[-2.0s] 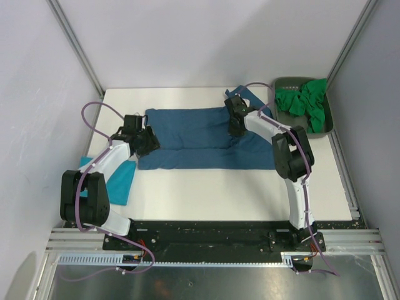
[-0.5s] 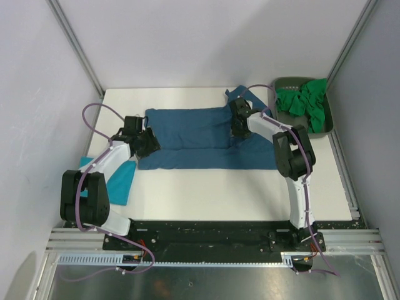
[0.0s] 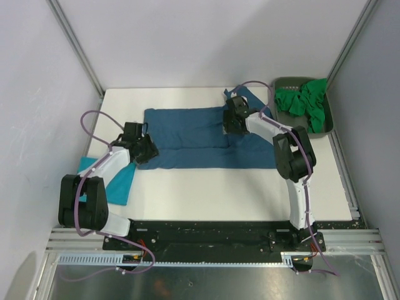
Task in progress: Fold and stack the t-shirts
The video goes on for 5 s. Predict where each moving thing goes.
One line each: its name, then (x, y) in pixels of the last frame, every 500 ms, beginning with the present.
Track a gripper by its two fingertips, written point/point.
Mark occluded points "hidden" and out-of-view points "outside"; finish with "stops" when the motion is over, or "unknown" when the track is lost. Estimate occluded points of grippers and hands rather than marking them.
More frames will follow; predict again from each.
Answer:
dark blue t-shirt: (216, 133) (216, 133) (216, 133) (216, 133) (216, 133) (216, 133) (216, 133) (216, 133) (216, 134) (217, 140) (217, 157)
robot's left gripper: (148, 160)/(158, 155) (140, 167)/(145, 162) (139, 168)/(145, 163) (139, 168)/(144, 163) (138, 168)/(144, 163) (139, 174)/(145, 168) (140, 173)/(144, 167) (138, 171)/(144, 165) (140, 168)/(141, 167) (136, 167)/(136, 167) (132, 189)/(132, 189)
robot's right gripper: (228, 132)/(242, 133) (259, 138)/(270, 142) (280, 163)/(289, 170) (280, 163)/(288, 170) (285, 165)/(285, 165) (285, 166)/(285, 166) (285, 166)/(285, 166) (285, 166)/(285, 166) (286, 166)/(286, 166) (290, 174)/(290, 174) (293, 194)/(293, 194)

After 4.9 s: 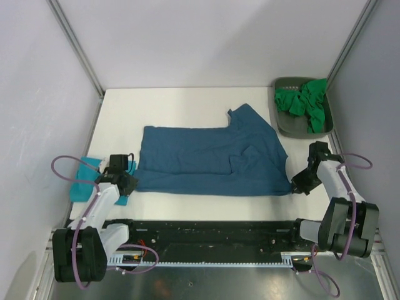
robot's left gripper: (133, 187)/(133, 187) (127, 196)/(137, 182) (130, 143)/(139, 136) (143, 131)/(150, 127) (144, 133)/(150, 129) (144, 132)/(149, 128) (146, 130)/(146, 130) stops
robot's right gripper: (293, 192)/(293, 192) (291, 186)/(297, 193) (262, 148)/(268, 151) (255, 135)/(261, 138) (257, 136)/(263, 138) (256, 138)/(262, 140) (255, 136)/(261, 138) (254, 114)/(261, 116) (248, 108)/(256, 110) (247, 112)/(251, 112) (252, 113)/(252, 113)

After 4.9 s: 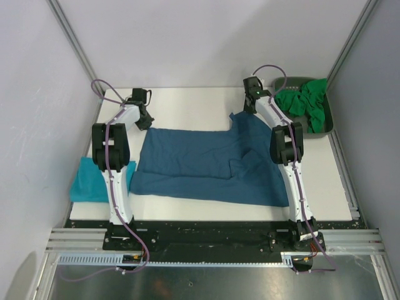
dark blue t-shirt: (217, 163) (217, 161) (218, 155) (216, 158) (215, 163) (214, 165) (215, 164) (216, 162) (214, 167) stops
robot's left gripper: (148, 128)/(148, 128) (149, 125)/(149, 125) (150, 117)/(150, 117) (145, 126)/(145, 126) (142, 138)/(142, 138) (140, 138)/(140, 138) (139, 137)/(139, 137) (139, 137)/(139, 137) (140, 150)/(140, 150) (138, 146)/(138, 146) (138, 146)/(138, 146)
robot's right gripper: (251, 113)/(251, 113) (258, 107)/(258, 107) (267, 96)/(267, 96) (268, 123)/(268, 123) (271, 145)/(271, 145) (275, 147)/(275, 147) (278, 138)/(278, 138) (277, 124)/(277, 124) (275, 166)/(275, 166) (277, 162)/(277, 162) (278, 150)/(278, 150)

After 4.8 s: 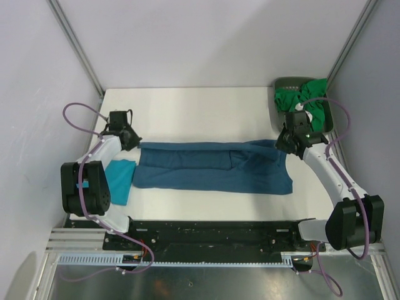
robot's left gripper: (137, 144)/(137, 144) (139, 159)/(139, 159) (139, 160)/(139, 160) (134, 160)/(140, 155) (163, 144)/(168, 142) (190, 157)/(196, 156) (192, 158)/(197, 157) (193, 158)/(198, 157) (194, 157)/(200, 156) (211, 160)/(217, 160) (233, 166)/(239, 167)
robot's right gripper: (279, 147)/(279, 147) (276, 169)/(276, 169) (276, 169)/(276, 169) (269, 173)/(276, 176) (254, 148)/(262, 150) (241, 146)/(251, 147) (246, 154)/(246, 154) (242, 165)/(242, 165) (233, 167)/(242, 168) (263, 169)/(270, 172) (260, 191)/(264, 192)

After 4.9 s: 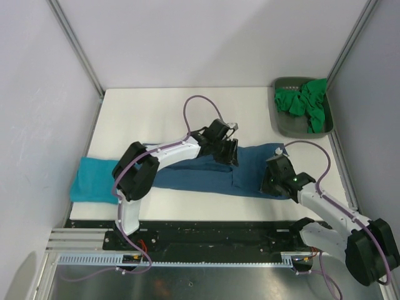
robot's left gripper: (232, 165)/(238, 165) (236, 177)/(240, 178) (234, 179)/(237, 180) (234, 179)/(235, 179) (234, 179)/(234, 179) (232, 177)/(232, 177) (231, 176)/(231, 176) (230, 174)/(230, 174) (228, 176)/(232, 176) (230, 180)/(234, 180) (232, 183)/(234, 183)
robot's right gripper: (260, 190)/(264, 191) (265, 179)/(268, 181) (266, 181)/(272, 184) (271, 176)/(277, 179) (268, 178)/(274, 181) (267, 190)/(270, 191) (269, 184)/(274, 187) (261, 171)/(266, 173) (260, 178)/(264, 179) (262, 184)/(267, 185) (262, 184)/(267, 185)

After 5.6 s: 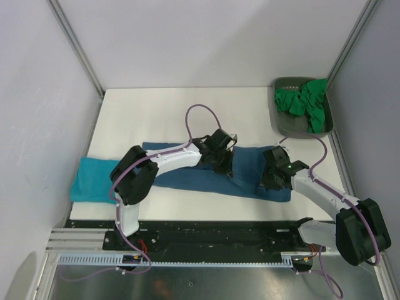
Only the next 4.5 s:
dark blue t-shirt: (212, 171) (212, 171) (212, 171) (212, 171) (212, 170) (211, 169) (201, 166) (209, 156) stops
robot's left gripper: (232, 176)/(232, 176) (227, 175)/(227, 175) (224, 177)/(227, 177) (215, 163)/(219, 164) (199, 155)/(203, 155) (185, 173)/(189, 173) (186, 185)/(189, 185) (216, 165)/(220, 165) (204, 170)/(208, 169) (179, 185)/(182, 184)
robot's right gripper: (262, 185)/(268, 186) (263, 192)/(268, 193) (264, 183)/(269, 186) (270, 187)/(277, 194) (270, 194)/(279, 206) (269, 183)/(277, 193) (251, 151)/(259, 158) (239, 108)/(248, 112) (247, 108)/(258, 112) (237, 131)/(245, 133)

